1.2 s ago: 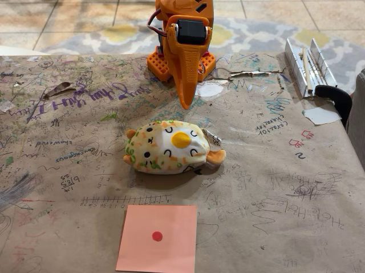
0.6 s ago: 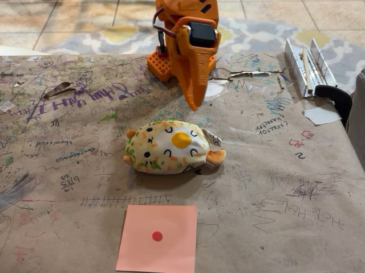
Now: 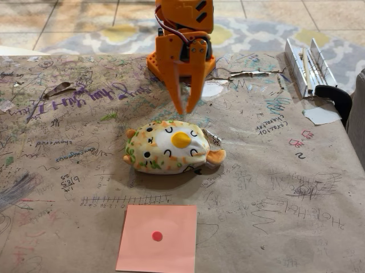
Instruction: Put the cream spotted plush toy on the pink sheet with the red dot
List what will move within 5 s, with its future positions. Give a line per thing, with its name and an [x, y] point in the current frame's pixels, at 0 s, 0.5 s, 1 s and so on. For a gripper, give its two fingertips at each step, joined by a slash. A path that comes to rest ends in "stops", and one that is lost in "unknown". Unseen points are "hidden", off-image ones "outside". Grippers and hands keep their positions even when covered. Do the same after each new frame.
cream spotted plush toy: [172, 147] [172, 147] [172, 147] [172, 147] [172, 147] [172, 147] [172, 149] [172, 153] [160, 158] [162, 159] [164, 160]
orange robot gripper: [180, 114]/[189, 113] [162, 112]/[170, 112] [159, 112]/[167, 111] [162, 113]/[169, 112] [161, 111]/[165, 111] [162, 110]/[174, 111] [164, 124]/[199, 125] [148, 149]/[188, 149] [141, 156]/[159, 151] outside outside

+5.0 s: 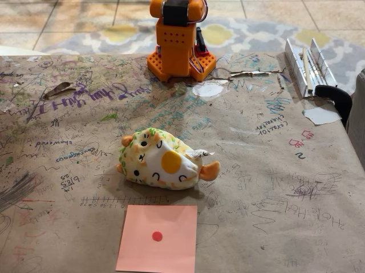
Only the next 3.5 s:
cream spotted plush toy: [164, 160] [164, 160] [158, 158] [133, 142] hidden hidden hidden hidden
orange robot gripper: outside [125, 138]/[186, 139] [127, 153]/[175, 151] [119, 126]/[139, 131] outside outside outside outside

